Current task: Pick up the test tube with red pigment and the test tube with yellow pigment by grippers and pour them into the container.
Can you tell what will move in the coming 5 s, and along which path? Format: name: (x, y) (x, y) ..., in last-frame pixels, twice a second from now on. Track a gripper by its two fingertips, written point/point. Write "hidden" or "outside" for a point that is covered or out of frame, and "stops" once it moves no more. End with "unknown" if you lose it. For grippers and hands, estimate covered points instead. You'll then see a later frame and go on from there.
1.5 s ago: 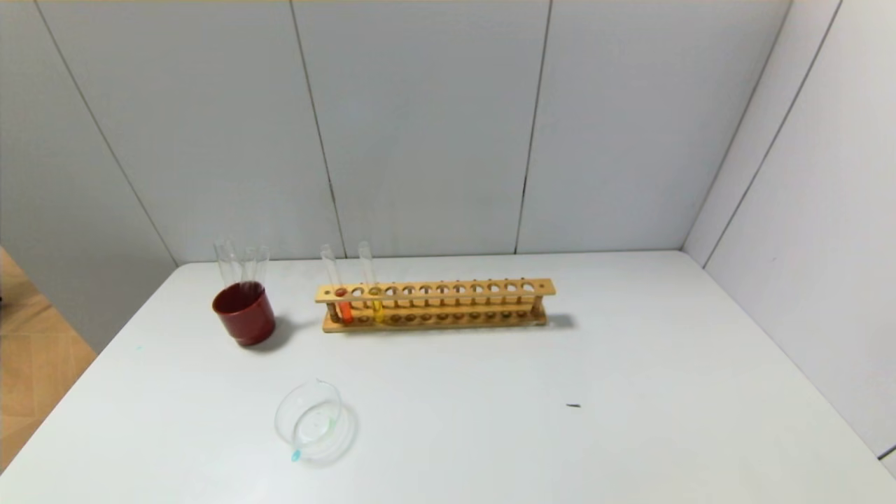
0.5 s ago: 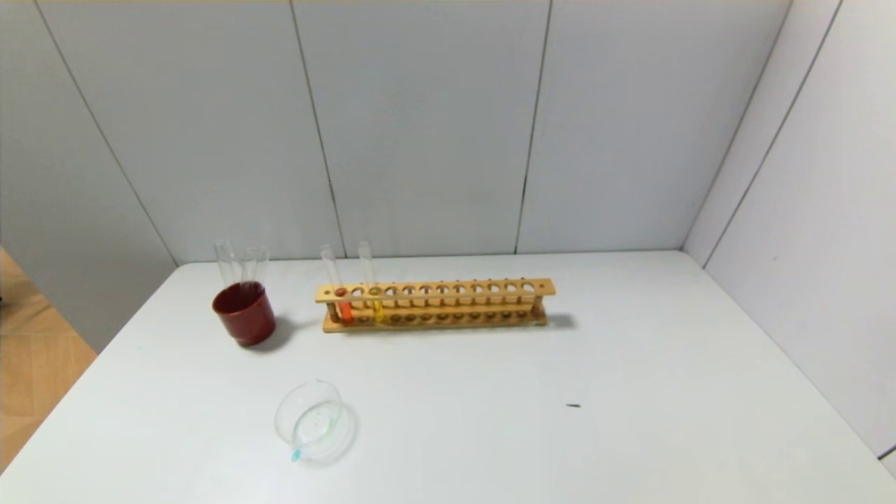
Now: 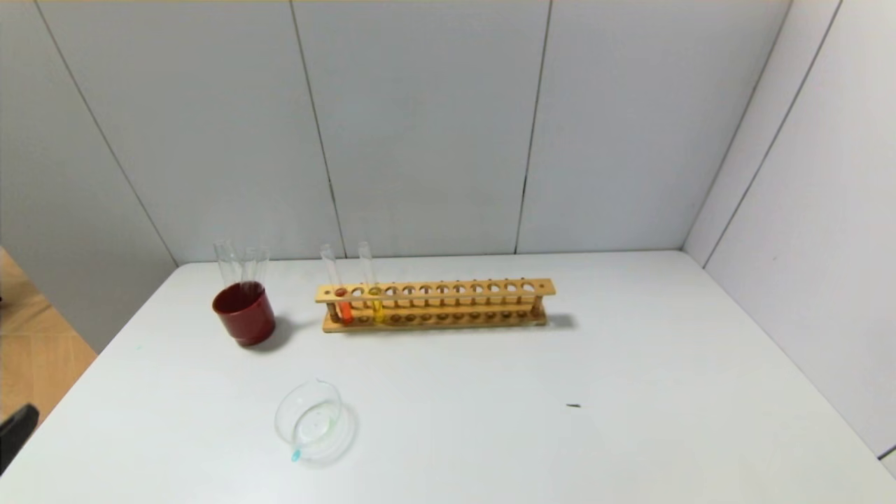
robot's left gripper: outside/(17, 408) (43, 237)/(135, 235) (156, 211)/(233, 214) (216, 214)/(284, 218) (247, 233)/(309, 235) (278, 252)/(337, 255) (291, 259)/(347, 262) (297, 261)/(352, 265) (301, 258)/(355, 262) (304, 259)/(355, 263) (322, 261)/(337, 262)

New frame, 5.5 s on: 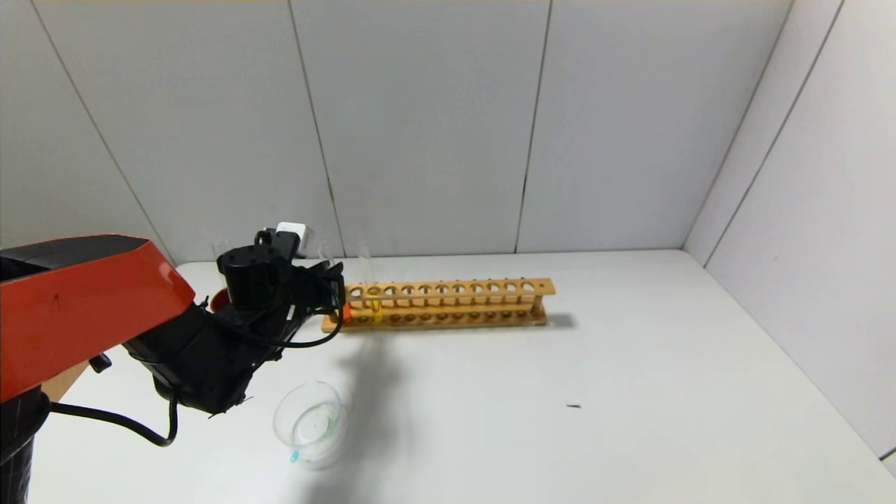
test tube with red pigment: (335, 283) (331, 275) (329, 267) (327, 254) (320, 244) (313, 225) (298, 226) (253, 267) (228, 315) (217, 358) (212, 400)
robot's left gripper: (325, 261)/(333, 262) (321, 256)/(330, 256) (317, 245)/(325, 245) (316, 232)/(324, 233) (315, 220)/(324, 221) (308, 197)/(317, 198) (297, 189)/(307, 190) (258, 225)/(269, 228) (234, 278)/(246, 282) (233, 319)/(243, 325) (232, 359)/(241, 366)

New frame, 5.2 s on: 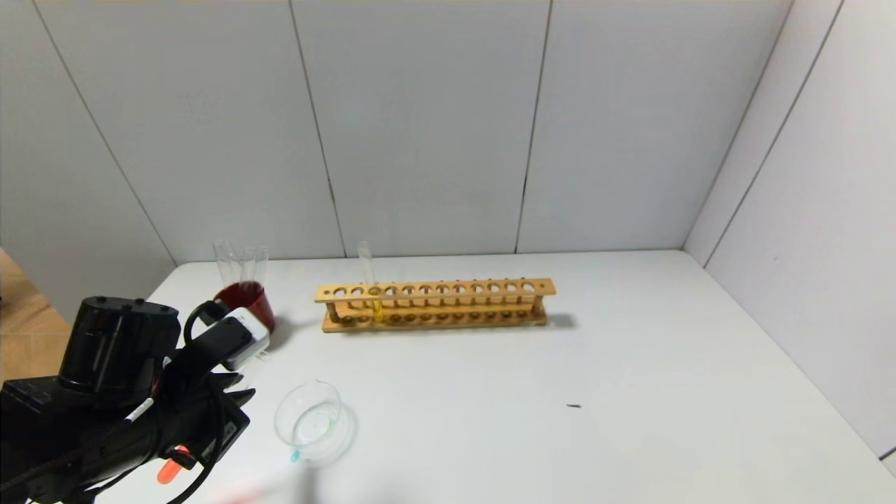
test tube with red pigment: (213, 416) (208, 445) (206, 453) (206, 458) (206, 460) (206, 462) (204, 462) (204, 460) (205, 454) (205, 446) (207, 439)
robot's left gripper: (239, 376)/(247, 384) (242, 400)/(250, 409) (244, 411)/(251, 420) (245, 416)/(250, 426) (252, 419)/(257, 429) (252, 427)/(256, 437) (249, 428)/(253, 439) (248, 430)/(252, 441) (259, 419)/(262, 430) (254, 413)/(257, 424) (248, 407)/(250, 419)

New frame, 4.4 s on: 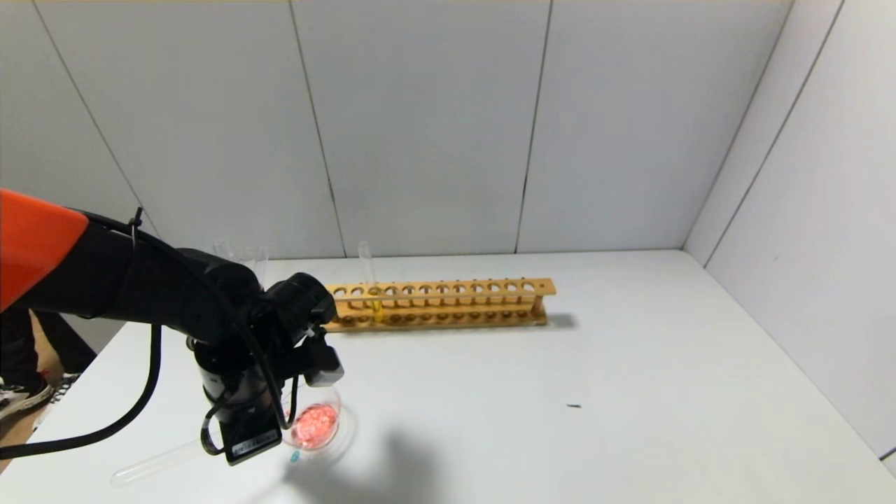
test tube with red pigment: (204, 448) (206, 440) (209, 433) (211, 425) (216, 425) (215, 423) (212, 414) (206, 415) (206, 411) (211, 402) (216, 378)
robot's left gripper: (254, 416)/(257, 427) (250, 409)/(252, 420) (259, 409)/(260, 420) (260, 410)/(260, 421) (263, 412)/(263, 424) (263, 409)/(263, 420) (266, 400)/(266, 412) (256, 403)/(257, 416) (255, 409)/(255, 421) (259, 386)/(262, 398) (260, 341)/(269, 348)

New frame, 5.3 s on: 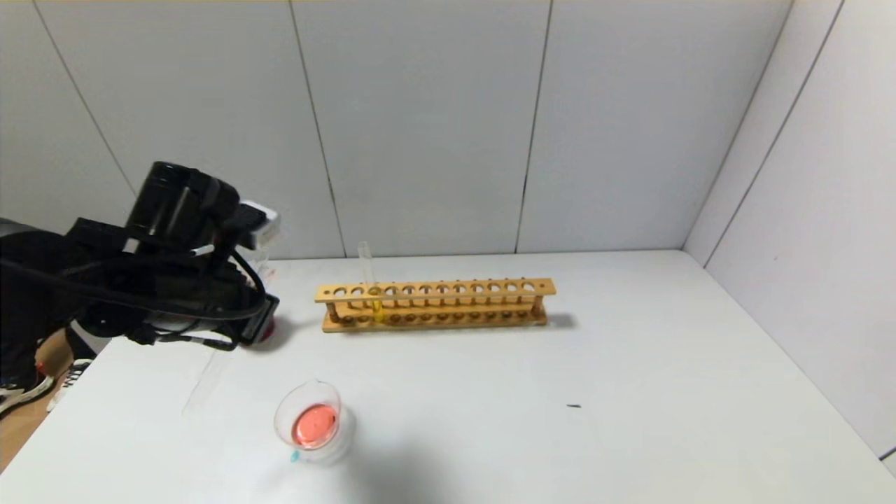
test tube with red pigment: (228, 339) (199, 257) (213, 228) (215, 237) (218, 254) (220, 270) (224, 279) (226, 285) (224, 291) stops
robot's left gripper: (252, 301)/(263, 306) (204, 225)/(216, 227) (207, 195)/(218, 194) (205, 202)/(215, 201) (207, 222)/(217, 221) (208, 242)/(218, 241) (209, 250)/(219, 249) (208, 257)/(224, 255) (183, 251)/(242, 246) (166, 225)/(235, 221) (162, 206)/(236, 204)

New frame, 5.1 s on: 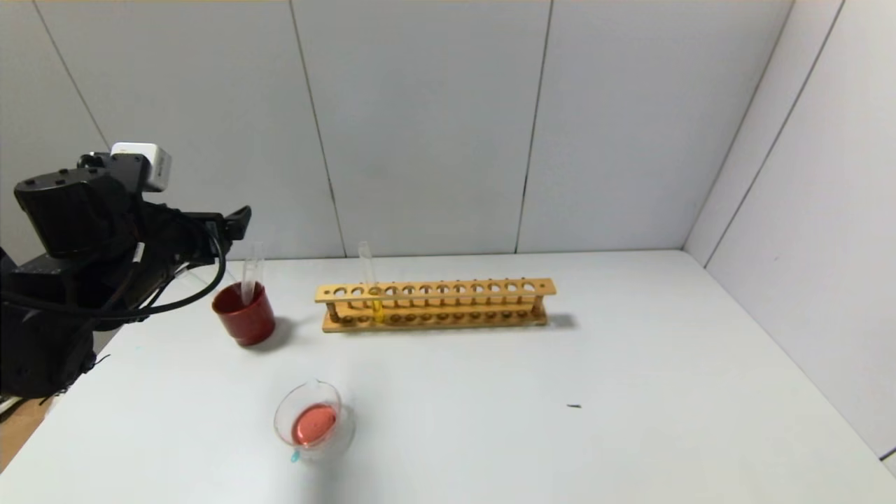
robot's left gripper: (170, 206)/(245, 205) (240, 228)/(316, 230) (297, 243)/(369, 249) (327, 259)/(391, 265) (338, 259)/(396, 265) (339, 259)/(395, 264) (339, 255)/(394, 259) (348, 255)/(391, 259) (370, 259)/(378, 260) (368, 257)/(377, 258) (364, 243)/(373, 243)

